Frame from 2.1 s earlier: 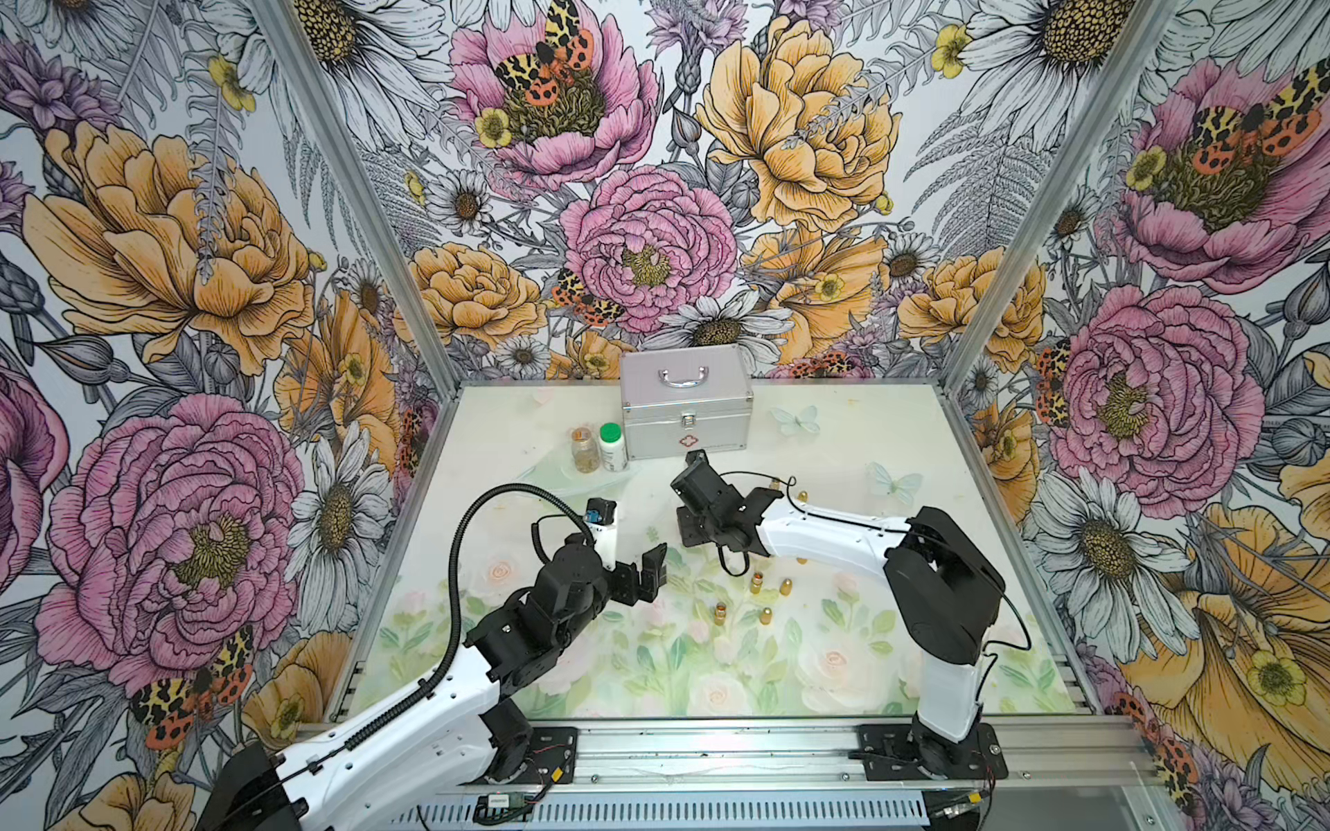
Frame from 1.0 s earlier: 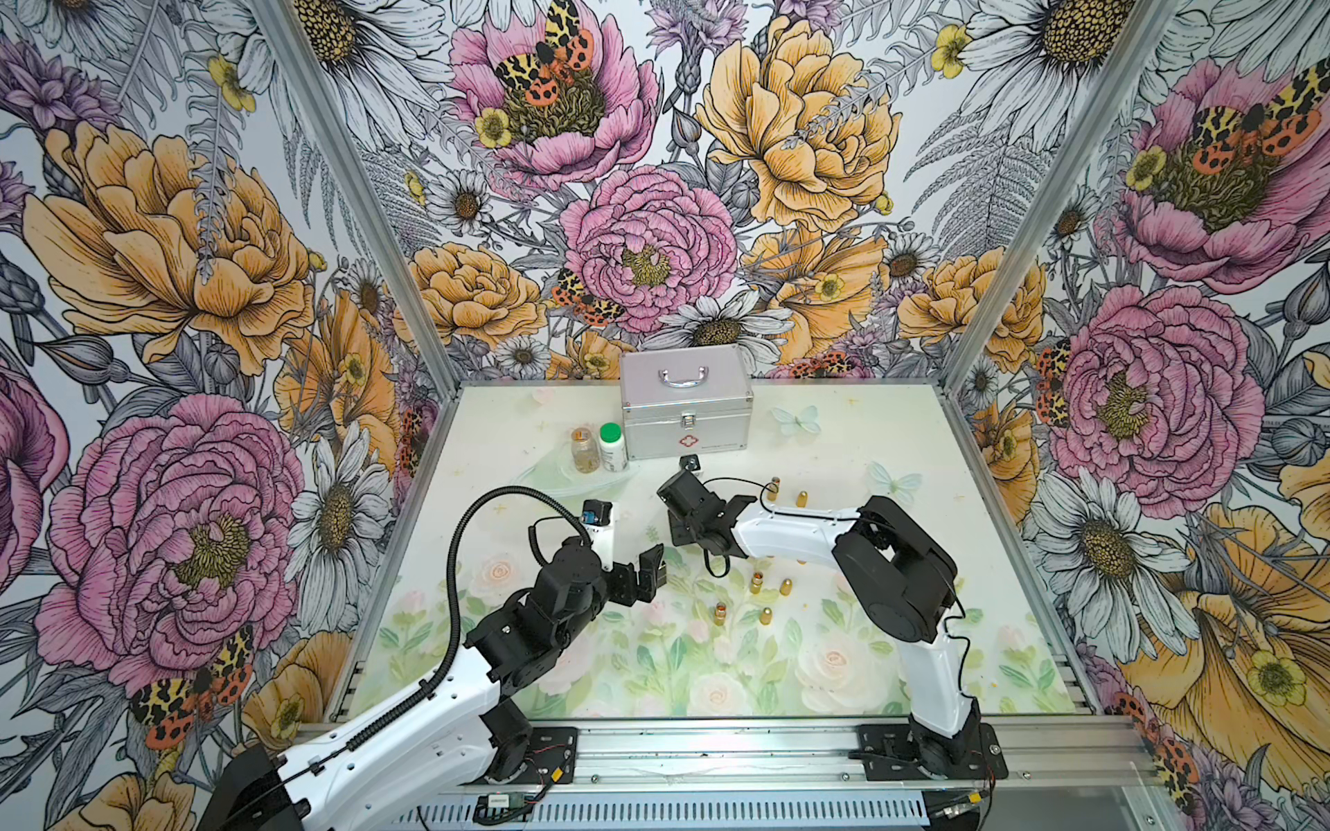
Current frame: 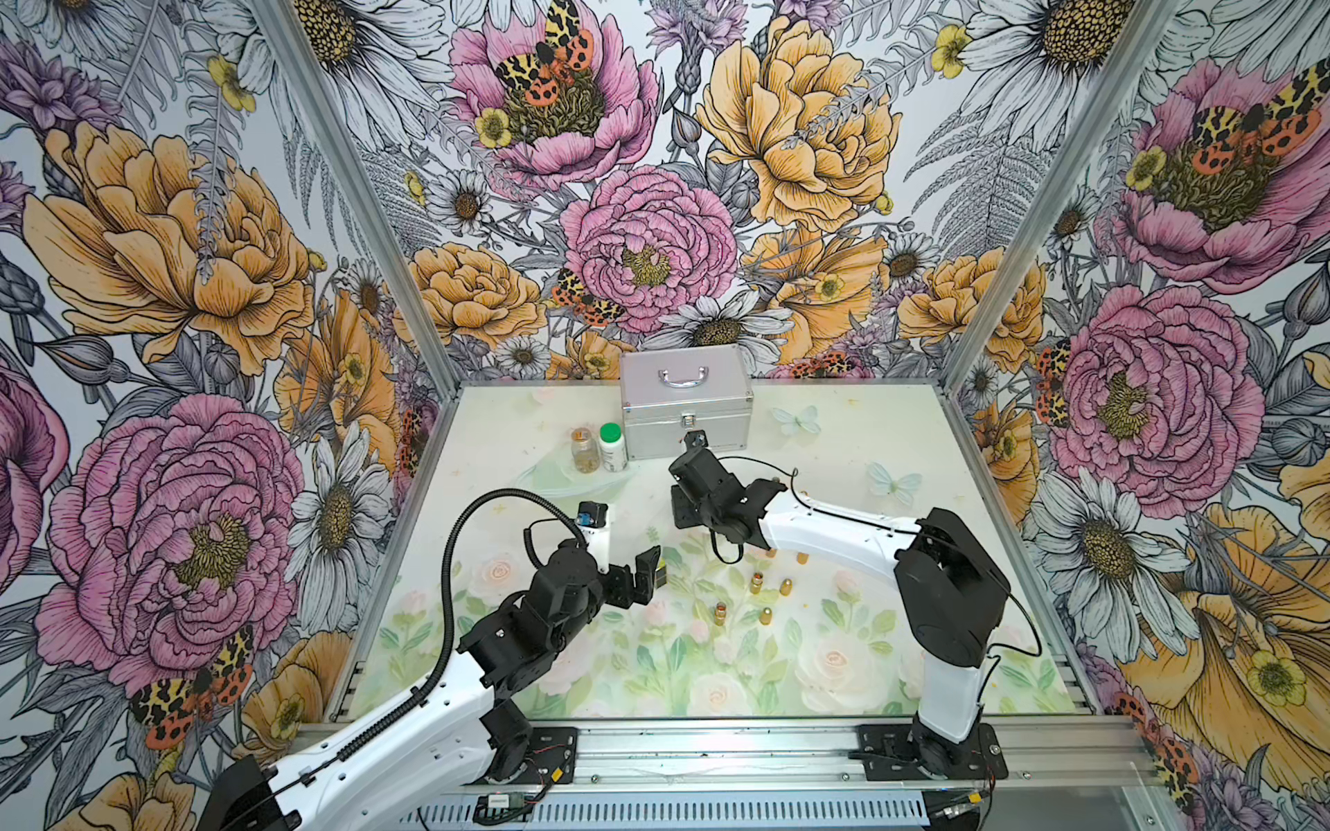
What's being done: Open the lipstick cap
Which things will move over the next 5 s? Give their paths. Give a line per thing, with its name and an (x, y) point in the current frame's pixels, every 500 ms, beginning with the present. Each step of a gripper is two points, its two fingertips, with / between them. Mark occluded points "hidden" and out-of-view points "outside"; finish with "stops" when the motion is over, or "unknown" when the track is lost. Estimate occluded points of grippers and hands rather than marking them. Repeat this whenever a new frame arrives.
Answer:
black and gold lipstick body: (659, 575) (659, 575) hidden hidden hidden hidden hidden (680, 545) stops
black and gold lipstick cap: hidden (659, 565) hidden hidden hidden hidden hidden (685, 534) stops
robot's left gripper: (605, 537)/(658, 549) (590, 542)/(644, 549) (576, 543)/(631, 544) (565, 540)/(619, 537) (565, 541)/(619, 538) (565, 541)/(618, 537) (569, 538)/(624, 538) (615, 542)/(662, 561) (663, 553)/(689, 577) (683, 550)/(696, 563) (685, 552)/(695, 562)
robot's right gripper: (676, 497)/(700, 493) (662, 548)/(691, 539) (642, 565)/(672, 554) (648, 569)/(669, 562) (651, 572)/(665, 567) (653, 570)/(665, 565) (657, 551)/(669, 547) (680, 531)/(691, 529) (681, 545)/(691, 544) stops

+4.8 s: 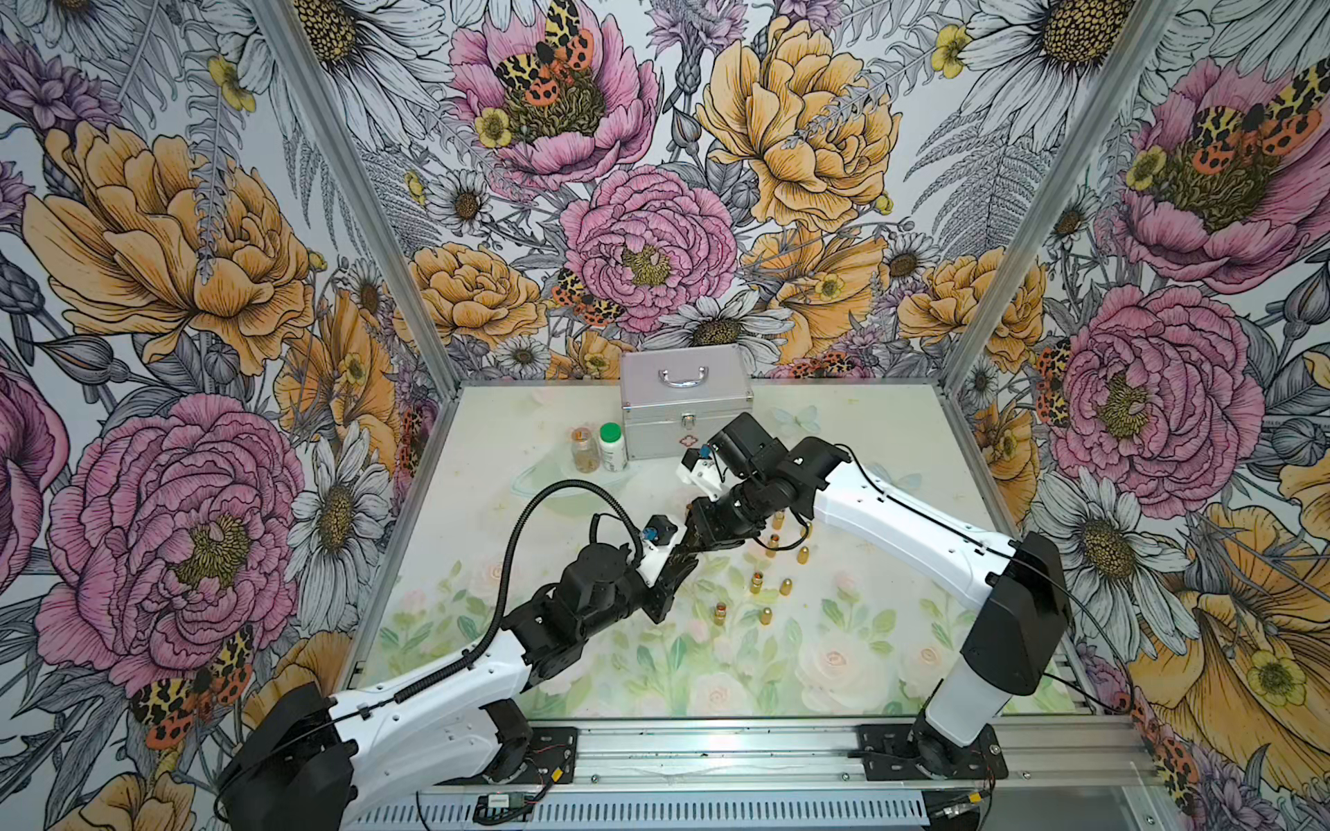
black and gold lipstick body: (682, 557) (684, 551) (682, 552) (680, 553) (672, 552) (658, 549) (652, 546) (648, 542) (646, 543) (653, 548) (663, 547)
black and gold lipstick cap: (690, 540) (692, 532) (691, 533) (695, 521) (702, 503) hidden hidden hidden hidden (713, 548) hidden
robot's left gripper: (686, 552)/(696, 563) (684, 551)/(694, 561) (681, 552)/(691, 561) (681, 550)/(691, 560) (667, 561)/(678, 570) (654, 556)/(665, 564) (646, 555)/(658, 563) (643, 553)/(655, 561) (641, 552)/(653, 559) (646, 558)/(658, 565) (658, 556)/(669, 564)
robot's right gripper: (679, 549)/(689, 548) (682, 536)/(699, 533) (683, 538)/(693, 535) (684, 534)/(694, 532) (701, 500)/(711, 498) (715, 547)/(726, 544) (709, 553)/(721, 550) (708, 550)/(719, 548) (703, 550)/(722, 546) (699, 526)/(726, 522) (692, 538)/(717, 534)

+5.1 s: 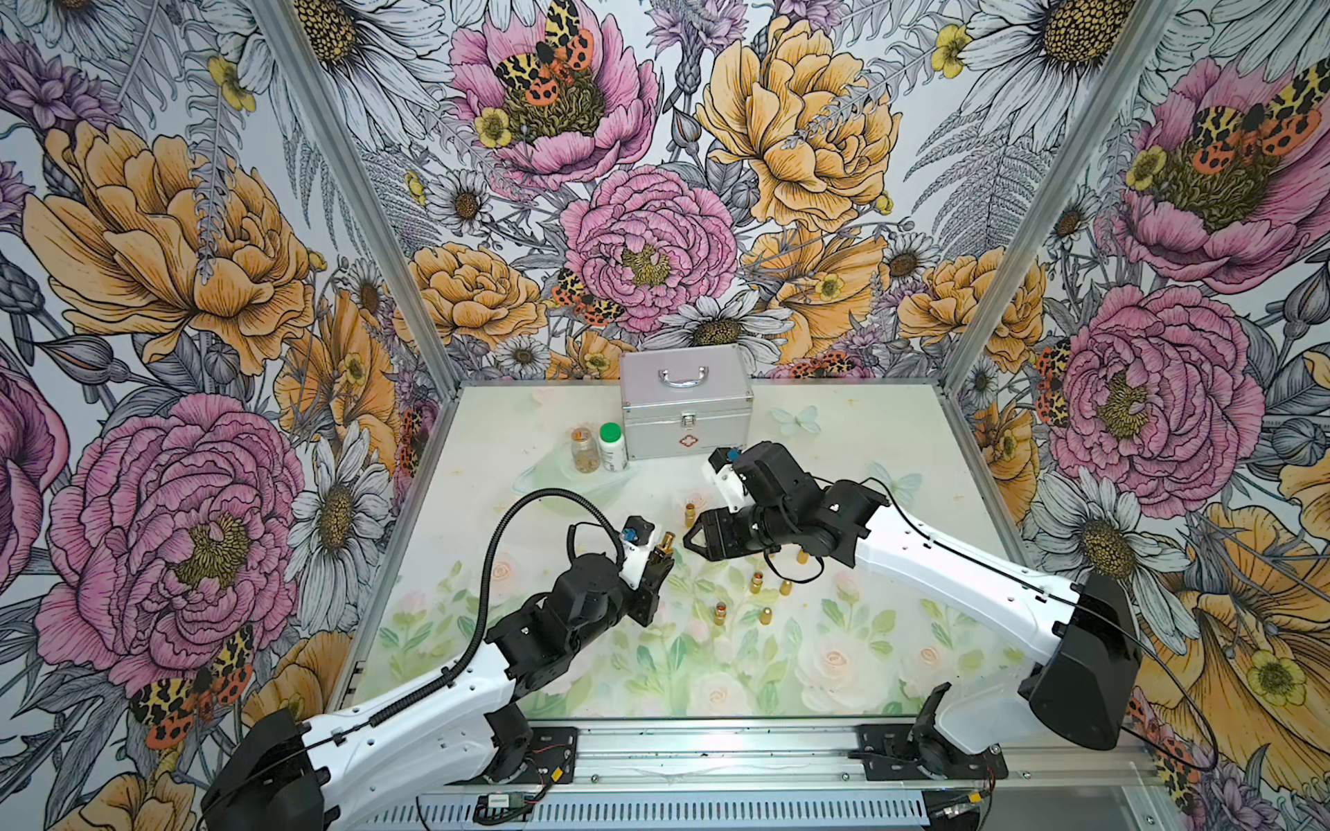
robot's left gripper: (660, 555)/(671, 563) (667, 551)/(678, 559) (667, 551)/(678, 559) (667, 551)/(679, 560) (631, 537)/(681, 566) (589, 543)/(643, 553) (583, 547)/(637, 554) (581, 548)/(634, 554) (564, 529)/(620, 528) (477, 500)/(532, 479) (493, 500)/(546, 490)
robot's right gripper: (685, 543)/(709, 538) (663, 549)/(683, 547) (660, 552)/(674, 551) (661, 550)/(671, 549) (683, 528)/(694, 527) (678, 542)/(690, 539) (675, 543)/(686, 540) (671, 550)/(687, 545) (679, 516)/(709, 509) (888, 457)/(947, 477) (900, 487)/(954, 505)

